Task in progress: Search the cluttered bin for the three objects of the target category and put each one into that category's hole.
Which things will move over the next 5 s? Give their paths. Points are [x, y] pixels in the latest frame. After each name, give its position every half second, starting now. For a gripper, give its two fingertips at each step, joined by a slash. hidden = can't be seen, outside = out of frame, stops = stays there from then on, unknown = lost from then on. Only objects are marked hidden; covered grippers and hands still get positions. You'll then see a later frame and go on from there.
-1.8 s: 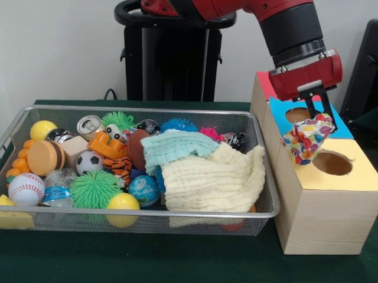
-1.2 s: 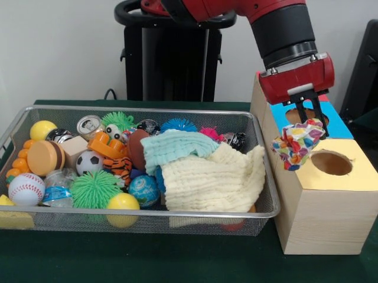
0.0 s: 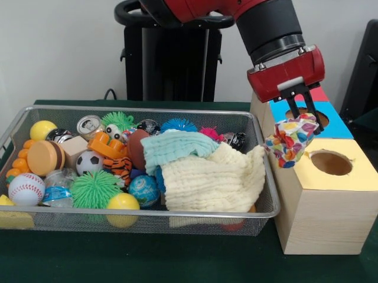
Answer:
crumpled polka-dot paper: [292, 139] [302, 138] [338, 140] [365, 142] [369, 137] [365, 139] [360, 141] [350, 142] [351, 143] [351, 143] [333, 142]
gripper: [310, 135]/[310, 135] [317, 133]/[317, 133] [354, 132]/[354, 132] [377, 132]/[377, 132] [364, 137]/[364, 137] [358, 135]/[358, 135] [357, 134]/[357, 134] [336, 140]/[336, 140] [335, 142]/[335, 142] [335, 142]/[335, 142] [323, 141]/[323, 141]

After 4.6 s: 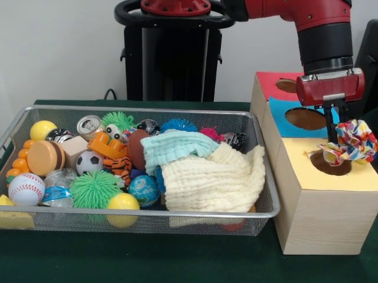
crumpled polka-dot paper: [351, 143] [328, 142] [308, 141] [299, 144] [297, 150] [297, 153] [301, 151] [314, 143] [323, 136] [321, 139] [320, 149]
gripper: [335, 142]/[335, 142] [312, 142]/[312, 142] [278, 138]/[278, 138] [273, 140]/[273, 140] [272, 152]/[272, 152] [276, 157]/[276, 157] [277, 154]/[277, 154] [295, 134]/[295, 134] [304, 122]/[304, 122] [302, 124]/[302, 124] [305, 132]/[305, 132]

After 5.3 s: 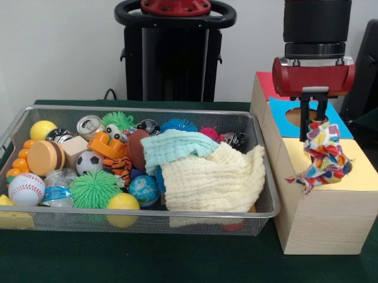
crumpled polka-dot paper: [323, 157] [325, 161] [328, 156] [331, 136] [329, 133] [331, 141] [340, 145] [344, 148] [347, 152] [345, 153] [335, 155]
gripper: [307, 140]/[307, 140] [308, 146]/[308, 146] [311, 140]/[311, 140] [319, 120]/[319, 120] [318, 116]/[318, 116] [318, 124]/[318, 124] [329, 129]/[329, 129] [334, 134]/[334, 134] [338, 145]/[338, 145] [334, 147]/[334, 147] [316, 149]/[316, 149]

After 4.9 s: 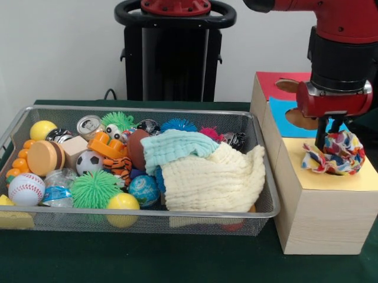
crumpled polka-dot paper: [337, 154] [330, 155] [329, 157] [330, 157] [330, 157] [330, 157] [331, 157] [331, 156] [332, 157] [333, 160] [334, 162]
gripper: [321, 149]/[321, 149] [306, 154]/[306, 154] [306, 156]/[306, 156] [306, 156]/[306, 156] [307, 156]/[307, 156] [308, 155]/[308, 155] [308, 155]/[308, 155] [308, 155]/[308, 155] [308, 155]/[308, 155] [308, 156]/[308, 156] [311, 158]/[311, 158]

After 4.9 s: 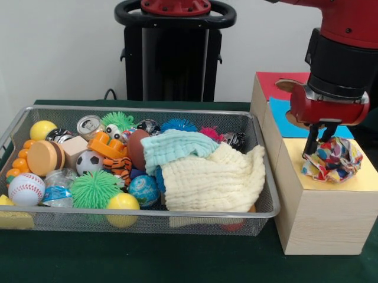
crumpled polka-dot paper: [333, 160] [337, 166] [339, 171] [341, 178] [340, 177] [337, 169] [334, 163] [333, 167] [333, 171] stops
gripper: [310, 158]/[310, 158] [316, 156]/[316, 156] [321, 157]/[321, 157] [326, 164]/[326, 164] [326, 167]/[326, 167] [322, 152]/[322, 152] [322, 152]/[322, 152] [320, 162]/[320, 162] [321, 185]/[321, 185] [319, 188]/[319, 188] [313, 193]/[313, 193]

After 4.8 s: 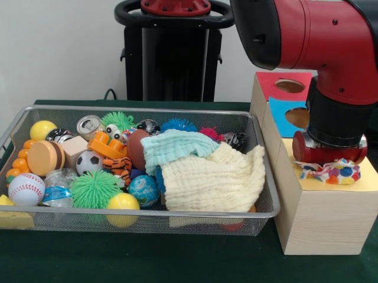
crumpled polka-dot paper: [331, 173] [331, 173] [331, 174] [330, 174] [330, 174] [330, 174] [330, 174] [329, 173] [327, 172] [326, 167] [327, 161]
gripper: [312, 193]/[312, 193] [311, 192]/[311, 192] [319, 193]/[306, 193] [322, 193]/[305, 194] [322, 193]/[305, 194] [315, 194]/[313, 194] [315, 194]/[313, 194] [315, 193]/[313, 193] [313, 191]/[311, 191] [314, 187]/[312, 187] [318, 184]/[316, 184]

